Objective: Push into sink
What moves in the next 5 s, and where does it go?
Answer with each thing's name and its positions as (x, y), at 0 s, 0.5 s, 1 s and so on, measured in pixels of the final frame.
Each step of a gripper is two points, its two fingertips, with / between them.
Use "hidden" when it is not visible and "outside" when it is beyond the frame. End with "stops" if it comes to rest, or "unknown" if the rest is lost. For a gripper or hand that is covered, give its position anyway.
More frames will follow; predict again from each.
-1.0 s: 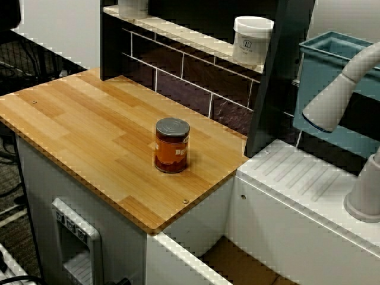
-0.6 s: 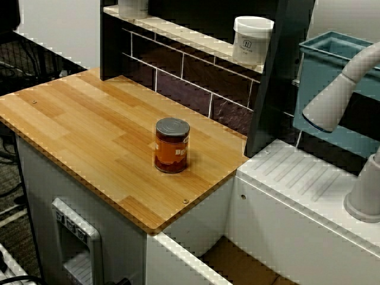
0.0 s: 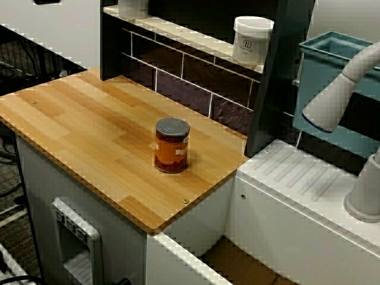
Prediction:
orange can of beans: (172, 145) (172, 145) (172, 145) (172, 145) (172, 145) (172, 145) (172, 145) (172, 145) (172, 145) (177, 149) (201, 166)
black robot gripper: outside (67, 37)/(73, 51) (76, 59)/(80, 75) (84, 69)/(87, 85) (95, 83)/(96, 100) (101, 94)/(105, 111) (94, 105)/(113, 122) (97, 111)/(122, 126) (111, 108)/(137, 123) (121, 118)/(146, 134) (139, 148)/(166, 163)

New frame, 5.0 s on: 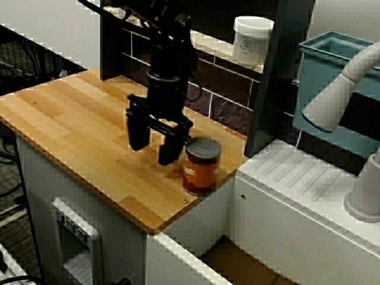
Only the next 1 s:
orange can of beans: (201, 166) (228, 244) (250, 263)
black robot gripper: (139, 148)/(166, 163) (154, 174)/(182, 192) (153, 166)/(182, 185)

